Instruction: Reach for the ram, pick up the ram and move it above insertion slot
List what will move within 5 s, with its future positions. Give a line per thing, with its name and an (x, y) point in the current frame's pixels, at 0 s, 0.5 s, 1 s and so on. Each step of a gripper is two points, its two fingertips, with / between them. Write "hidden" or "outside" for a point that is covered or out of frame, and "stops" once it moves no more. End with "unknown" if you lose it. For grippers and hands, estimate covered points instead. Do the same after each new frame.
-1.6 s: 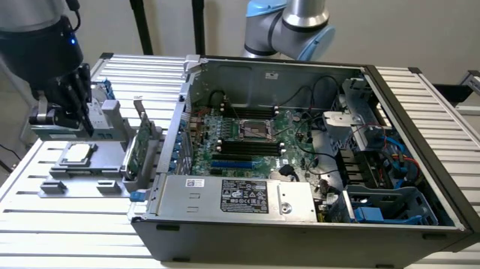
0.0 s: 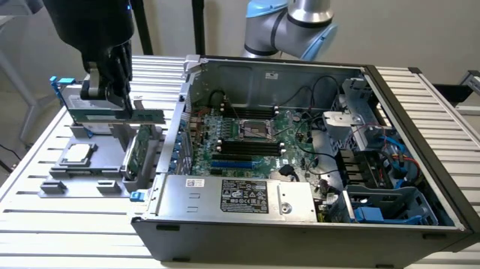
green RAM stick: (117, 116) (133, 116) (148, 115) (164, 115) (181, 115) (196, 115) (211, 115) (226, 113) (233, 108) (239, 101) (242, 96)
gripper: (130, 116)/(130, 117) (146, 115)/(146, 117) (162, 115)/(162, 117) (178, 114)/(178, 116) (193, 114)/(193, 116) (208, 114)/(208, 116) (223, 114)/(223, 116) (237, 113)/(238, 115) (247, 109)/(247, 111) (251, 103)/(252, 104) (254, 97)/(254, 98)

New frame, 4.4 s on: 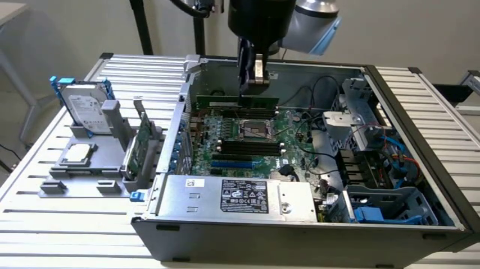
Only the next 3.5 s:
green RAM stick: (238, 102) (241, 97) (244, 92) (247, 90) (250, 90) stops
gripper: (250, 104)/(251, 106) (253, 98)/(254, 99) (255, 93)/(256, 94) (258, 90)/(258, 91) (260, 90)/(261, 91) stops

